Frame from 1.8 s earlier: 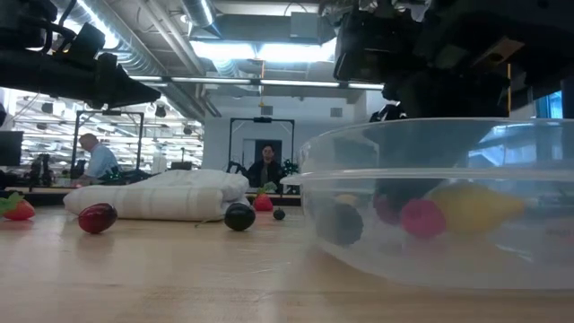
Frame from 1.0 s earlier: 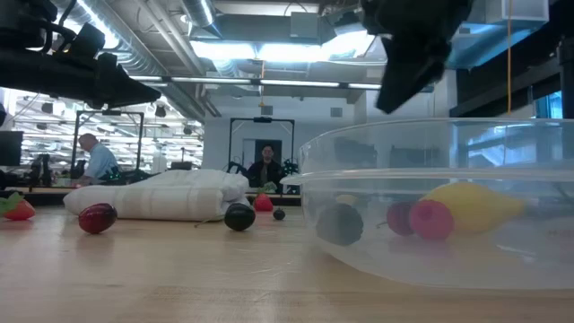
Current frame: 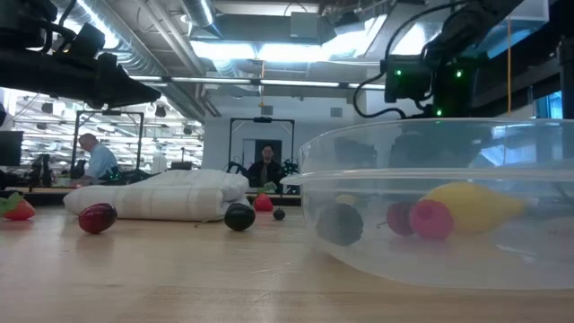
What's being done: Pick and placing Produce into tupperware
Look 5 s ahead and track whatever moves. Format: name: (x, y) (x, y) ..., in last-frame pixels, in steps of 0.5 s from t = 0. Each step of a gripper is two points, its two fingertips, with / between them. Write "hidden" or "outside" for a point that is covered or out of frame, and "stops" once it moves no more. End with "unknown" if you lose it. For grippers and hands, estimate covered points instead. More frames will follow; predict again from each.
blackberry: hidden hidden hidden hidden hidden hidden (372, 136) (356, 86) (369, 88) (378, 116) (386, 144)
robot's right gripper: (421, 197)/(441, 192) (417, 201)/(437, 197) (420, 214)/(440, 207) (421, 221)/(435, 216) (425, 221)/(432, 219) (407, 204)/(414, 203) (355, 153)/(361, 156) (347, 85)/(346, 97) (359, 110)/(351, 124) (362, 176)/(354, 188) (363, 178)/(354, 191)

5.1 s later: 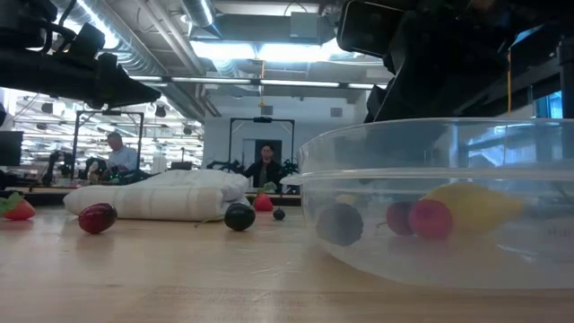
blackberry: (387, 150) (387, 150) (387, 150) (437, 180) (499, 217) (530, 232) (540, 234) stops
robot's right gripper: (363, 178)/(354, 191) (363, 177)/(354, 191) (362, 177)/(353, 190) (361, 175)/(353, 191) (361, 160)/(347, 187) (309, 96)/(308, 115) (292, 139)/(291, 142) (260, 177)/(261, 176) (272, 208)/(273, 206) (276, 219)/(276, 217) (269, 233)/(270, 231)

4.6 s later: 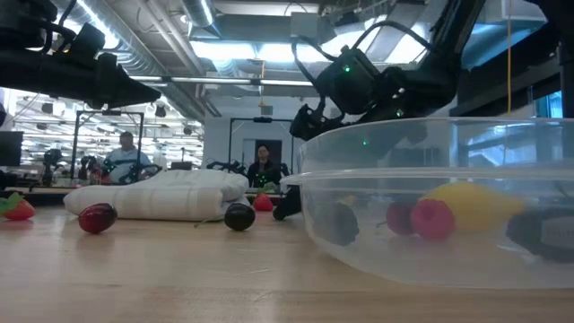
small dark blueberry: (279, 214) (279, 214) (279, 214) (279, 214) (279, 214) (300, 127) (341, 137) (349, 150) hidden hidden hidden
robot's right gripper: (271, 220)/(272, 219) (271, 232)/(272, 230) (276, 237)/(275, 233) (280, 241)/(280, 238) (277, 233)/(277, 232) (293, 134)/(291, 137) (344, 139)/(339, 146) (352, 163)/(343, 173) (357, 159)/(341, 178) (293, 97)/(291, 113) (285, 123)/(292, 132)

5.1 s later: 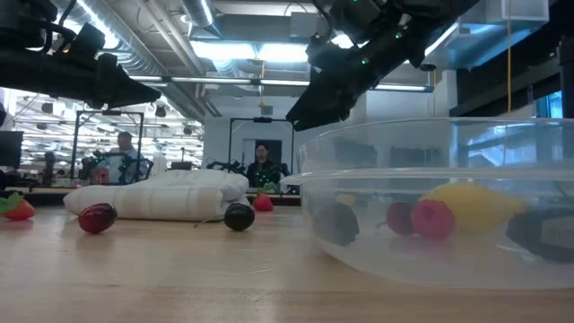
robot's right gripper: (285, 123)/(292, 132) (281, 117)/(291, 129) (294, 133)/(311, 142) (304, 146)/(319, 153) (294, 155)/(307, 162) (271, 163)/(284, 170) (252, 182)/(266, 184) (253, 206)/(266, 202) (255, 207)/(265, 204) (258, 207)/(265, 204) (260, 207)/(265, 206)

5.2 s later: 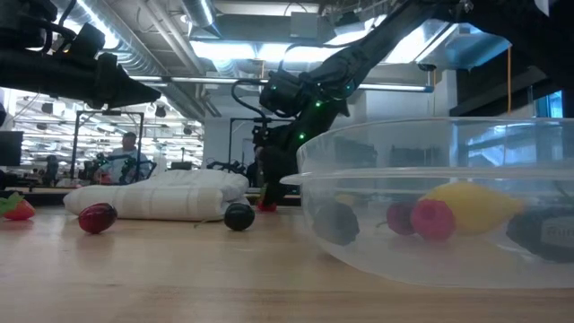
robot's right gripper: (266, 210)/(271, 208) (288, 218)/(291, 216) (307, 193)/(309, 193) (264, 137)/(267, 139) (251, 117)/(261, 124) (245, 129)/(265, 138) (251, 160)/(270, 165) (262, 184)/(281, 187) (266, 196)/(284, 197) (268, 211)/(286, 210) (263, 210)/(281, 210)

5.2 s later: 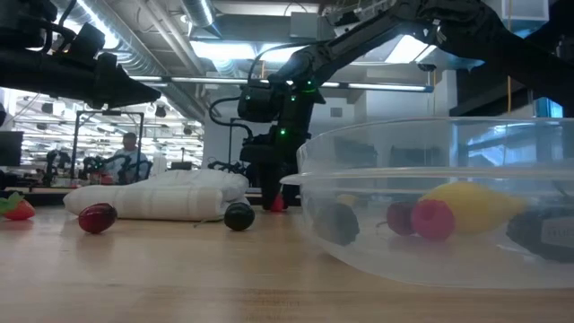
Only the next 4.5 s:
red strawberry: (274, 201) (276, 201) (276, 201) (288, 172) (305, 134) (340, 116) (374, 102) (372, 113) (369, 194) (368, 214)
robot's right gripper: (265, 210)/(281, 210) (268, 210)/(278, 210) (269, 210)/(277, 210) (280, 175)/(287, 176) (297, 152)/(304, 155) (345, 139)/(353, 142) (366, 129)/(379, 135) (357, 150)/(372, 152) (364, 151)/(380, 152) (337, 156)/(351, 154)

